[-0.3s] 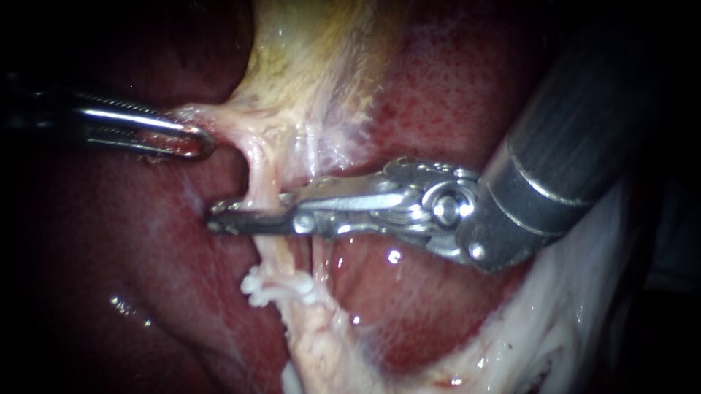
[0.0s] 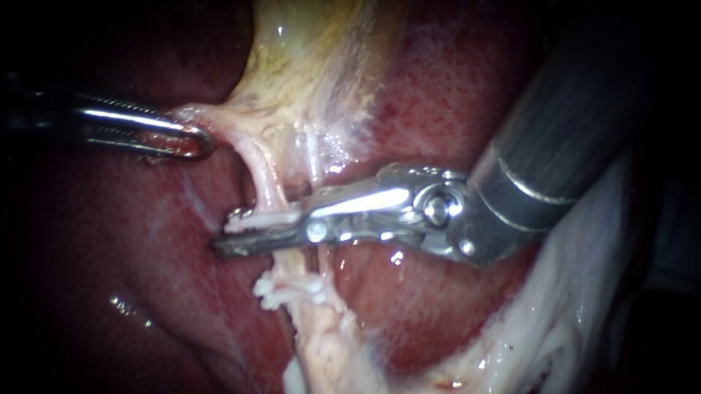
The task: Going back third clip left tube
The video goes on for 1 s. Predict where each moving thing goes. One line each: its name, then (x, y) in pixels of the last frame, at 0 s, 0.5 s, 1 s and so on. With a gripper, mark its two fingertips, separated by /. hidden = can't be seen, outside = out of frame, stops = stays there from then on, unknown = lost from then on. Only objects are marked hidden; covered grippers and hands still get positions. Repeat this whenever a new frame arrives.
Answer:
right gripper: (228, 219)/(216, 247) (294, 208)/(272, 259) (399, 178)/(395, 256)

